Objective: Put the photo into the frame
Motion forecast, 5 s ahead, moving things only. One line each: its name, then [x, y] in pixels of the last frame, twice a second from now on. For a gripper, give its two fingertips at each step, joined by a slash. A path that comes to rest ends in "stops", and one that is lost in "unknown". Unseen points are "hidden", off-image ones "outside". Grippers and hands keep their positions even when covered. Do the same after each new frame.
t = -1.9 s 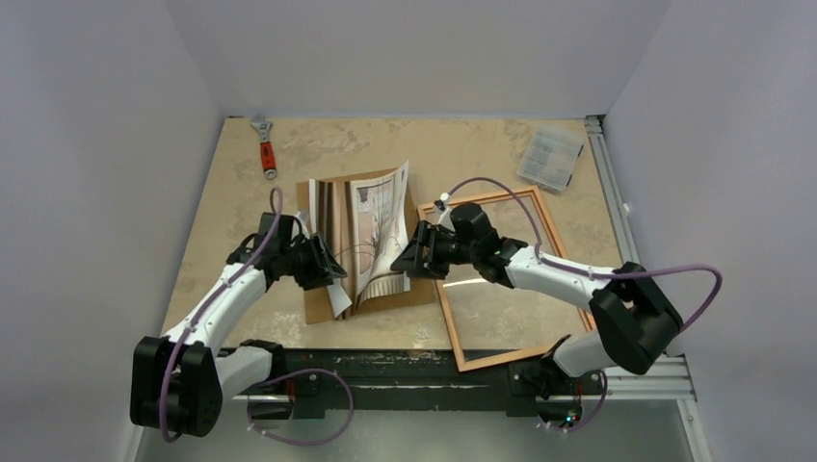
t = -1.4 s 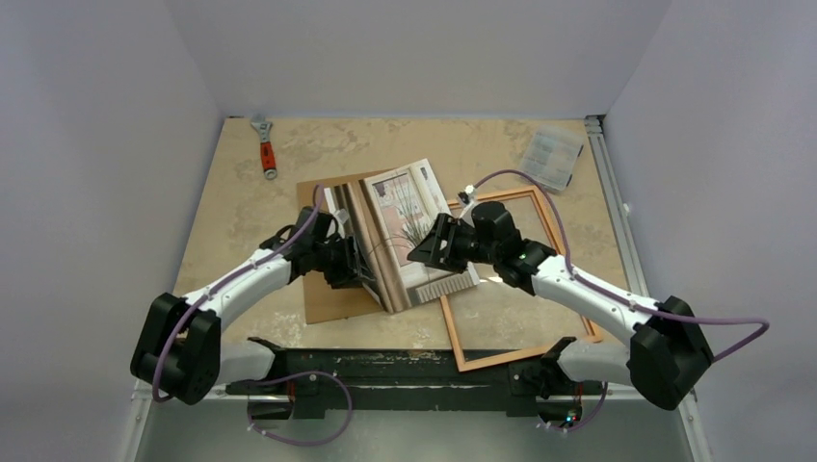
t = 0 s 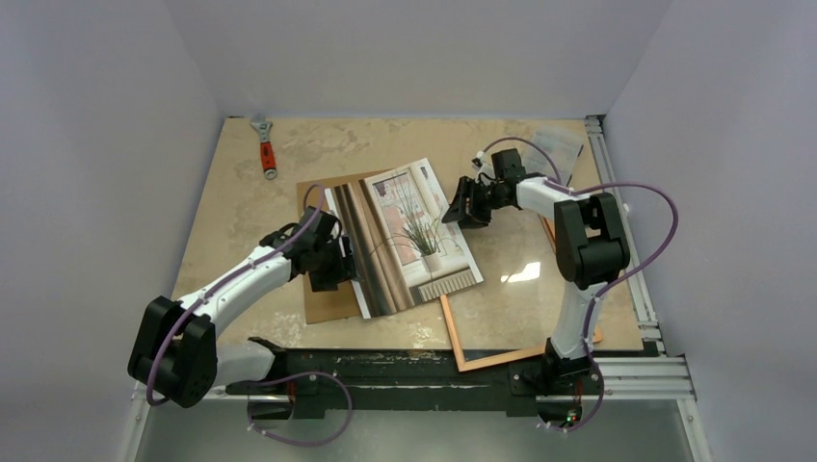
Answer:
photo of a potted plant: [401, 239] [393, 240] [423, 235] [430, 245] [425, 249] [415, 246] [441, 220] [513, 184] [527, 200] [520, 206] [522, 216]
brown backing board: [361, 243] [361, 243] [361, 243] [361, 243] [361, 243] [361, 243] [361, 243] [361, 243] [361, 243] [347, 240] [327, 241]
wooden picture frame: [503, 273] [503, 273] [503, 273] [503, 273] [503, 273] [503, 273] [503, 273] [503, 273] [499, 274] [478, 277] [458, 278]
robot's left gripper: [339, 286]/[360, 279] [341, 286]/[363, 278] [345, 285]/[366, 278] [345, 286]/[367, 279] [346, 286]/[367, 279] [348, 286]/[369, 279] [362, 289]/[383, 283] [414, 269]/[438, 265] [429, 271]/[437, 271] [408, 266]/[411, 265] [382, 267]/[387, 267]
robot's right gripper: [444, 221]/[454, 226] [441, 225]/[441, 225] [470, 195]/[470, 195] [478, 242]/[497, 253] [469, 235]/[480, 245] [467, 235]/[467, 236] [483, 193]/[483, 193] [539, 155]/[539, 155] [548, 160]/[548, 160] [543, 165]/[543, 165] [542, 171]/[542, 171]

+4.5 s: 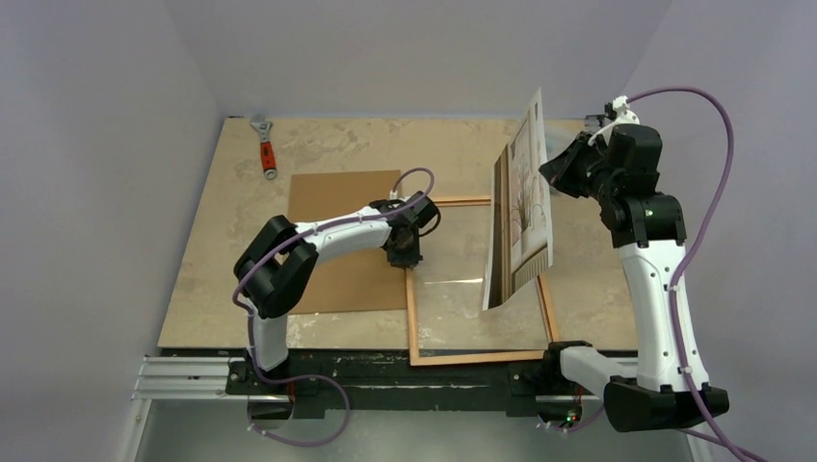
photo of a potted plant: [520, 207] [523, 217] [496, 242] [452, 271] [444, 276] [444, 276] [447, 271] [454, 271] [459, 276] stops
brown backing board: [346, 240] [325, 241] stops
wooden picture frame: [476, 277] [456, 278] stops
robot's left gripper: [406, 265]/[409, 265] [378, 268]/[387, 267] [355, 243]/[388, 237] [331, 269]/[361, 254] [353, 278]/[374, 265] [381, 267]/[383, 265] [385, 252]/[385, 252] [397, 253]/[397, 253] [402, 254]/[402, 254] [400, 253]/[400, 253] [393, 261]/[411, 255]
robot's right gripper: [543, 166]/[543, 166] [542, 171]/[542, 171] [487, 192]/[487, 192] [399, 246]/[409, 245] [413, 224]/[434, 229] [446, 225]/[465, 233] [452, 228]/[472, 235] [459, 225]/[479, 232] [463, 225]/[484, 232] stops

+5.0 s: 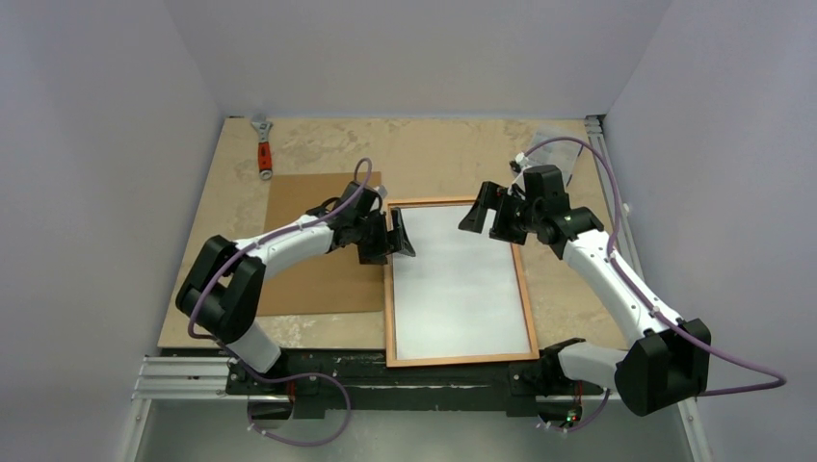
photo of a potted plant: [456, 280] [456, 280] [456, 280] [456, 280] [482, 276] stops
brown backing board: [320, 241] [320, 241] [320, 241] [320, 241] [322, 241] [323, 241] [329, 239] [348, 235] [382, 249] [394, 255] [394, 253]
wooden picture frame: [454, 278] [454, 278] [454, 278] [454, 278] [480, 275] stops
robot's left gripper: [389, 260]/[412, 253] [346, 248]/[380, 241] [295, 267]/[330, 253] [278, 280]/[309, 258] [259, 286]/[287, 261] [258, 289]/[284, 264] [270, 282]/[296, 260] [293, 280]/[319, 263] [326, 294]/[354, 282] [330, 305]/[356, 291] [336, 305]/[361, 290]
robot's right gripper: [461, 225]/[488, 233] [448, 237]/[476, 242] [366, 273]/[392, 266] [351, 290]/[378, 279] [376, 274]/[404, 268] [367, 275]/[394, 271] [364, 275]/[390, 273] [382, 270]/[408, 267] [418, 286]/[447, 280] [452, 264]/[479, 267] [438, 258]/[445, 261]

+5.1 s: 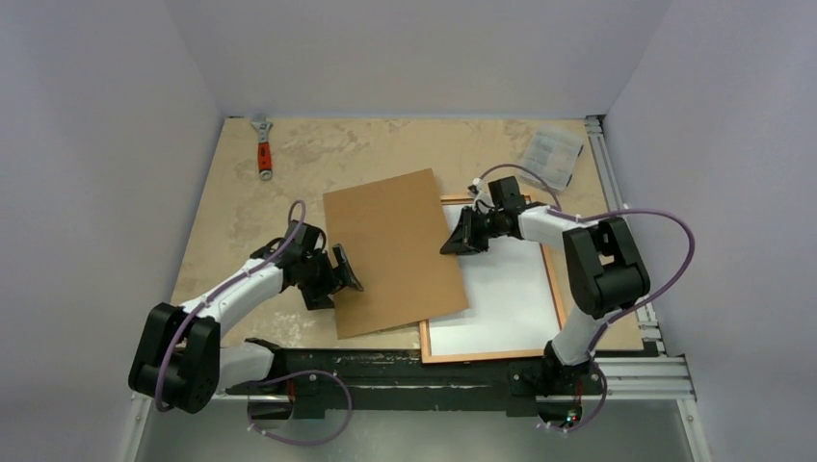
brown backing board: [393, 253] [409, 233] [460, 215] [474, 223] [455, 228] [430, 232] [411, 237] [403, 243] [395, 250] stops
robot's left gripper: [336, 305]/[361, 290] [336, 305]/[361, 291] [335, 306]/[361, 293] [339, 294]/[364, 281] [351, 265]/[376, 250] [364, 246]/[386, 230] [372, 235]/[389, 222] [374, 234]/[386, 224] [370, 245]/[380, 237] [360, 256]/[360, 256] [359, 255]/[359, 255]
robot's right gripper: [442, 253]/[442, 254] [445, 211]/[445, 211] [490, 188]/[490, 188] [504, 203]/[504, 203] [474, 210]/[475, 210] [418, 233]/[437, 229] [396, 239]/[414, 235] [393, 241]/[410, 237] [396, 240]/[413, 236] [438, 236]/[456, 237] [507, 233]/[536, 244]

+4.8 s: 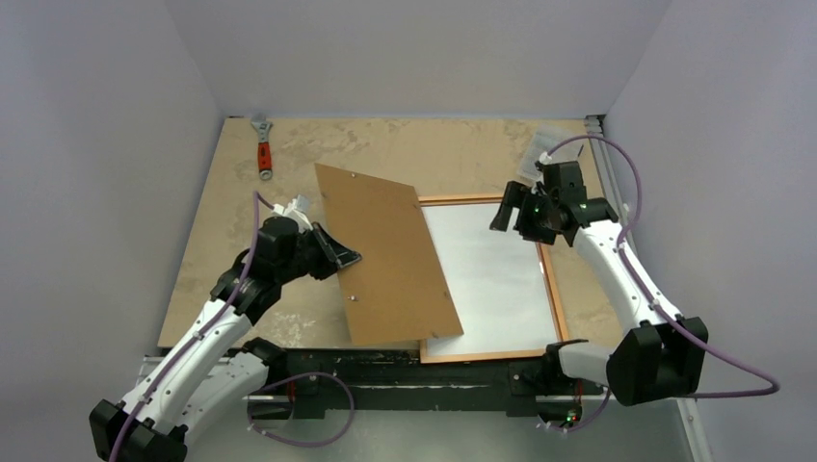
photo of a potted plant: [486, 276] [486, 276] [485, 276] [451, 276] [422, 276] stops
brown backing board: [387, 255] [396, 246] [406, 238] [400, 248] [396, 257] [397, 260] [400, 264] [405, 262] stops
wooden picture frame: [485, 274] [484, 274] [484, 274] [451, 275] [422, 276] stops
robot's left gripper: [358, 255]/[358, 255] [357, 244]/[357, 244] [363, 240]/[363, 240] [362, 245]/[362, 245] [359, 256]/[359, 256] [359, 261]/[359, 261] [364, 260]/[364, 260] [371, 259]/[371, 259] [380, 260]/[380, 260] [374, 252]/[374, 252] [373, 255]/[373, 255]
robot's right gripper: [492, 226]/[520, 235] [538, 248]/[567, 267] [523, 254]/[549, 272] [492, 250]/[515, 266] [467, 259]/[487, 275] [469, 261]/[492, 276] [470, 269]/[493, 284] [467, 269]/[489, 284] [473, 270]/[497, 283] [445, 283]/[461, 283] [429, 329]/[429, 329]

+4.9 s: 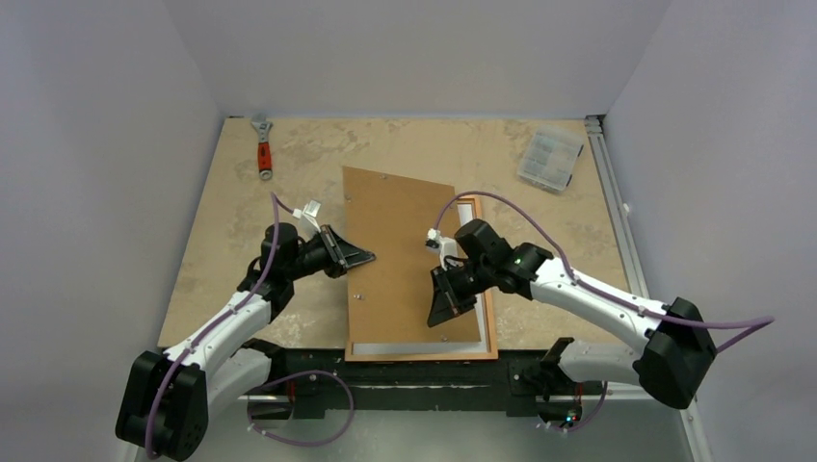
brown backing board: [407, 257] [407, 259] [407, 259] [407, 259] [406, 259] [407, 260] [411, 263] [415, 265] [419, 266] stops
robot's left gripper: [373, 255]/[373, 255] [373, 256]/[373, 256] [372, 256]/[372, 256] [373, 257]/[373, 257] [372, 257]/[372, 257] [373, 258]/[373, 258] [375, 258]/[375, 258] [380, 262]/[380, 262] [388, 260]/[388, 260] [392, 264]/[392, 263] [379, 272]/[401, 265]
robot's right gripper: [428, 324]/[428, 324] [439, 337]/[439, 337] [443, 333]/[443, 333] [434, 335]/[434, 335] [440, 338]/[440, 338] [444, 328]/[444, 328] [468, 280]/[469, 280] [489, 279]/[498, 284] [484, 283]/[493, 287] stops

